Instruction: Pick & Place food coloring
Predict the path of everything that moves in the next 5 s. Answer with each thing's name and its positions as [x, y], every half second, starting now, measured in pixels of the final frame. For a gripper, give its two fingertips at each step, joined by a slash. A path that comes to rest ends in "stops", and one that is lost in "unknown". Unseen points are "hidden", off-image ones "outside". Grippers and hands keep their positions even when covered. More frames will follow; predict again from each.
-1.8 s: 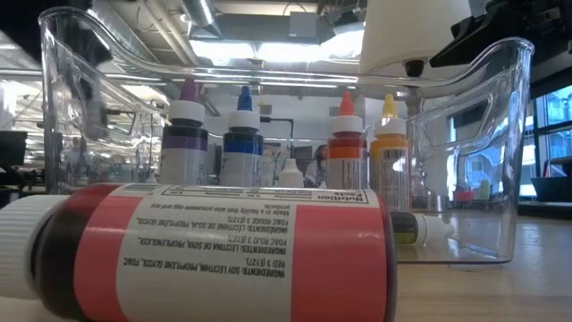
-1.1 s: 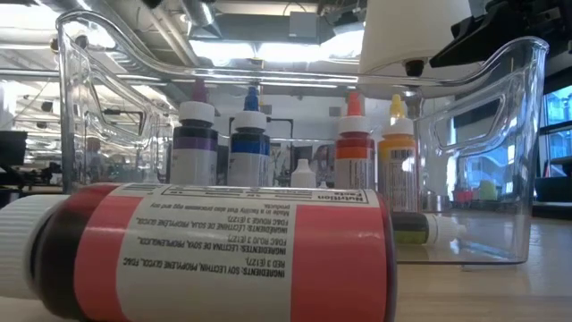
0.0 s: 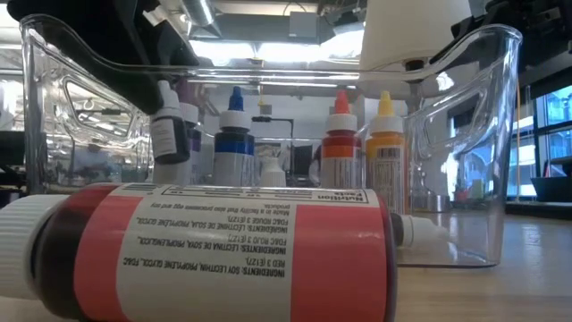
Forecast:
robot's left gripper: [175, 119]/[164, 113] [175, 119]/[164, 113] [172, 115]/[155, 105] [75, 40]/[53, 23] outside outside outside outside outside outside outside

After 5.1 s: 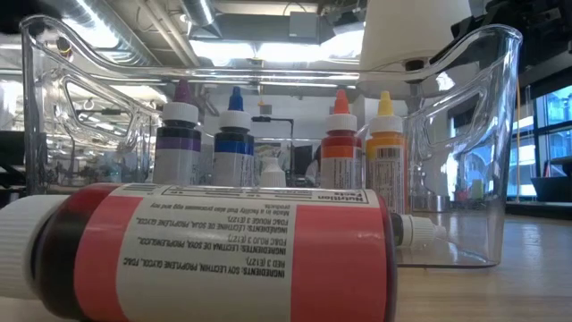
small blue-label dropper bottle: hidden hidden [215, 50] [200, 83] [181, 124] hidden hidden hidden hidden hidden hidden
robot's left gripper: outside outside [229, 41]/[222, 34] [205, 141]/[193, 139] [195, 142]/[180, 139] [196, 142]/[180, 138] [192, 64]/[178, 54] [162, 42]/[162, 41] [122, 118]/[122, 118] [146, 147]/[146, 148] [144, 154]/[144, 155]

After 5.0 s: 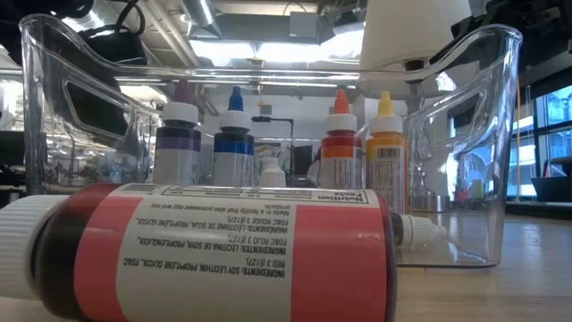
small olive-green dropper bottle: hidden hidden hidden hidden hidden hidden hidden hidden hidden [211, 136] [224, 114]
robot's left gripper: [144, 154]/[144, 155] [126, 167]/[120, 166] [132, 163]/[122, 162] [148, 150]/[140, 149] [158, 143]/[150, 142] [158, 160]/[151, 162] [156, 181]/[150, 186] [161, 189]/[157, 194] [164, 189]/[162, 190] [192, 126]/[192, 127] [235, 1]/outside

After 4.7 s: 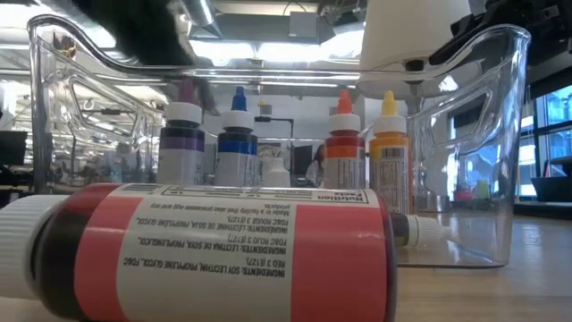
small olive-green dropper bottle: [211, 136] [232, 100] [244, 79] [220, 116] [220, 171] [226, 198] stops
robot's left gripper: [207, 87]/[207, 87] outside [254, 70]/[249, 65] [225, 122]/[217, 118] [227, 122]/[216, 117] [214, 20]/[197, 4] outside [149, 7]/outside [172, 86]/[167, 82] [167, 84]/[160, 80] [174, 64]/[166, 58]
robot's right gripper: [436, 58]/[429, 60] [435, 55]/[428, 57] [435, 56]/[428, 58] [435, 56]/[428, 58] [435, 56]/[428, 58] [435, 56]/[428, 58] [441, 19]/[431, 30] [423, 8]/[412, 18] [417, 32]/[406, 39] [413, 67]/[401, 70] [407, 93]/[397, 95]

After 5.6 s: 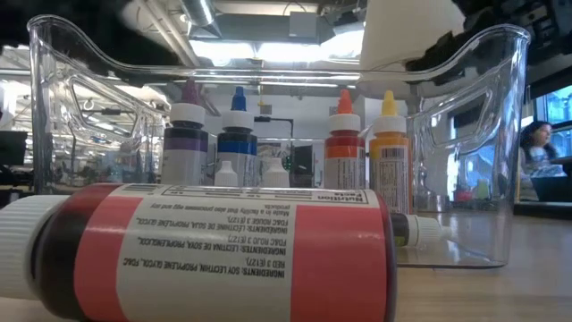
clear plastic bin of bottles: [278, 157] [278, 157] [278, 157] [278, 156] [278, 151] [277, 144] stops
large pink-label bottle: [201, 254] [201, 254] [201, 254] [201, 254] [201, 254] [210, 255] [213, 255] [214, 255] stops
small olive-green dropper bottle: [226, 198] [226, 198] [226, 198] [226, 198] [229, 198] [235, 200] [237, 200] stops
robot's left gripper: [188, 70]/[178, 60] [231, 91]/[230, 80] [265, 148]/[263, 144] [270, 167]/[264, 173] [272, 166]/[264, 172] [269, 165]/[260, 169] [258, 174]/[249, 177] [260, 175]/[253, 177] [259, 180]/[254, 181] [256, 197]/[252, 199] [260, 188]/[259, 188]

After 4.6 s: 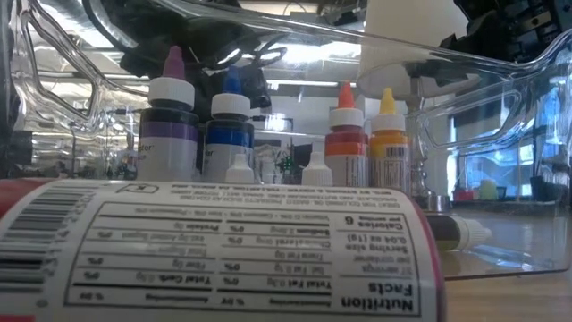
small dark dropper bottle: hidden [263, 188] [282, 134] hidden hidden [252, 40] [222, 62] hidden hidden hidden hidden
robot's left gripper: [256, 197]/[252, 199] [263, 174]/[262, 174] [297, 57]/[296, 53] outside outside [266, 31]/[260, 16] [239, 68]/[229, 54] [240, 70]/[227, 52] outside [173, 41]/[165, 27] [169, 61]/[163, 54]

